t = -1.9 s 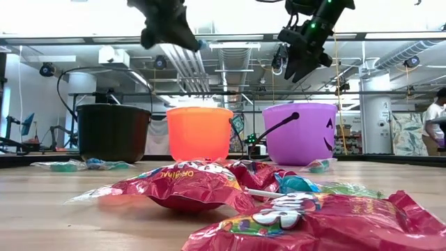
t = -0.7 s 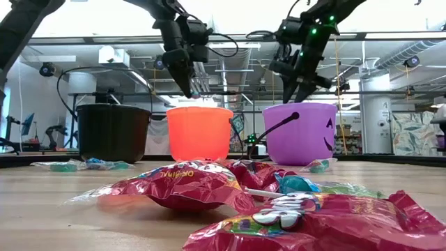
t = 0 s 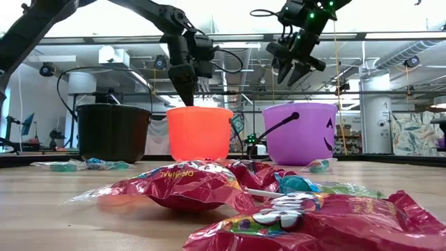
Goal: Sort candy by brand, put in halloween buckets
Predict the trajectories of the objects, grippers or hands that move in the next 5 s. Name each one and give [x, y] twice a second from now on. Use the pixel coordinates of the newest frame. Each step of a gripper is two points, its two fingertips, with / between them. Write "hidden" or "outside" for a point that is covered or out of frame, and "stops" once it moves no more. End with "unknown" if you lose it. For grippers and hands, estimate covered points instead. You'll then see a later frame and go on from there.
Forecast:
green candy in clear wrapper: [318, 166] [318, 166] [318, 166] [318, 166] [318, 166] [318, 166] [318, 165] [315, 158] [312, 151] [285, 96] [254, 39]
robot's left gripper: [191, 110]/[191, 110] [190, 111]/[190, 111] [191, 113]/[190, 112] [213, 65]/[214, 60] [229, 5]/outside outside outside outside outside outside outside
robot's right gripper: [281, 85]/[289, 87] [283, 87]/[291, 89] [283, 90]/[291, 91] [293, 62]/[301, 69] [317, 35]/[326, 47] [361, 96]/[377, 101] [325, 121]/[345, 124] [310, 170]/[336, 170] [312, 160]/[318, 161] [265, 49]/[266, 50] [260, 48]/[260, 48]

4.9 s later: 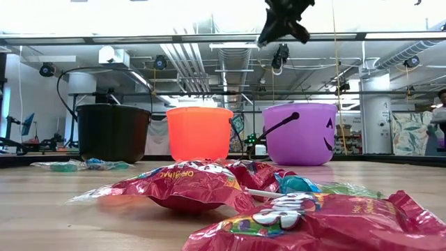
green candy in clear wrapper: [259, 43] [234, 20] [213, 7] [199, 3] [213, 7] [216, 8] [179, 27] [146, 71] [125, 65] [123, 81] [123, 95]
robot's left gripper: outside [199, 2]/outside [208, 12]/[215, 2] [216, 14]/[222, 6] [219, 14]/[220, 13] [214, 15]/[214, 15] [177, 33]/[177, 33] [140, 74]/[140, 74] [117, 64]/[117, 64] [118, 77]/[118, 77] [116, 94]/[116, 94]
robot's right gripper: [260, 45]/[261, 46] [234, 25]/[234, 25] [226, 7]/[226, 8] [218, 6]/[218, 7] [218, 8]/[218, 11] [221, 14]/[222, 28] [231, 37]/[234, 50] [246, 63]/[251, 73] [240, 85]/[245, 93] [243, 81]/[248, 87] [246, 81]/[252, 87]

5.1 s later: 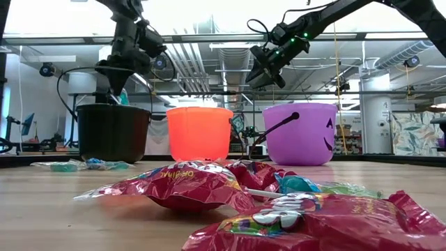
robot's left gripper: [116, 95]/[116, 95] [116, 96]/[116, 96] [116, 96]/[116, 96] [114, 96]/[118, 95] [133, 77]/[137, 76] [158, 53]/[161, 50] [163, 45]/[165, 42] [173, 16]/[173, 9] [177, 42]/[176, 35] [189, 98]/[187, 97] [199, 149]/[198, 151]
robot's right gripper: [247, 82]/[253, 88] [248, 83]/[253, 89] [249, 85]/[255, 91] [248, 84]/[254, 89] [249, 76]/[254, 82] [250, 59]/[256, 68] [281, 23]/[288, 37] [292, 9]/[294, 25] [281, 42]/[280, 51] [297, 27]/[300, 37] [288, 48]/[291, 56]

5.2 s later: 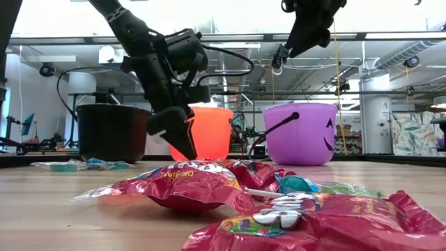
red Skittles packet: [256, 178] [256, 178] [256, 178] [256, 178] [256, 178] [256, 178] [256, 178] [256, 178] [246, 175] [250, 174] [257, 175]
robot's left gripper: [196, 157]/[195, 159] [194, 170]/[193, 171] [201, 88]/[201, 88] [140, 65]/[140, 65] [125, 94]/[125, 94] [126, 91]/[128, 91] [177, 17]/[179, 14] outside outside outside outside
robot's right gripper: [288, 48]/[291, 56] [288, 48]/[291, 56] [287, 47]/[290, 55] [278, 41]/[281, 49] [277, 41]/[282, 50] [279, 38]/[283, 49] [305, 18]/[300, 40] [280, 93]/[277, 112] [266, 176]/[269, 181] [253, 115]/[253, 115] [261, 34]/[261, 34]

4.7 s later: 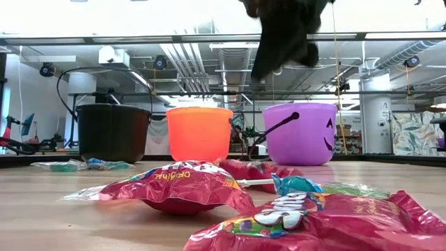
red Skittles packet: [257, 175] [257, 175] [257, 175] [254, 171] [267, 84] [299, 82] hidden hidden hidden hidden hidden
robot's left gripper: outside outside outside outside outside [164, 22]/[164, 22] [143, 58]/[143, 58] [166, 125]/[162, 125] [186, 177]/[165, 179] [182, 195]/[181, 195] [196, 83]/[196, 83]
robot's right gripper: [256, 71]/[256, 71] [264, 45]/[264, 46] [258, 128]/[259, 137] [265, 187]/[268, 188] [267, 80]/[269, 82] [298, 83]/[301, 84] [294, 75]/[304, 81] [293, 53]/[305, 60] [291, 59]/[303, 66] [295, 61]/[307, 67] [296, 62]/[307, 68]

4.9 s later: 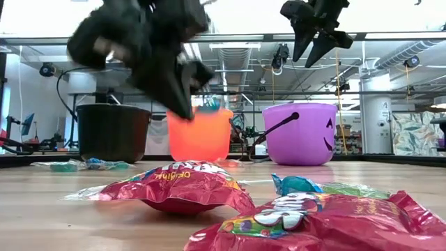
blue lollipop: [204, 108] [202, 86] [201, 73] hidden hidden hidden hidden hidden hidden hidden hidden
orange candy in clear wrapper: [227, 164] [227, 164] [227, 164] [227, 164] [227, 164] [227, 164] [227, 164] [227, 164] [227, 164] [227, 163] [232, 49]
robot's left gripper: [190, 118]/[189, 118] [202, 51]/[202, 51] [197, 82]/[197, 82] [195, 87]/[197, 87] outside outside outside outside outside outside outside
robot's right gripper: [296, 62]/[307, 68] [296, 62]/[307, 67] [296, 62]/[307, 67] [296, 61]/[307, 67] [244, 24]/[248, 37] [219, 110]/[226, 111] [220, 140]/[227, 135] [223, 157]/[229, 151] [224, 171]/[229, 166] [223, 170]/[224, 170] [234, 47]/[234, 48]

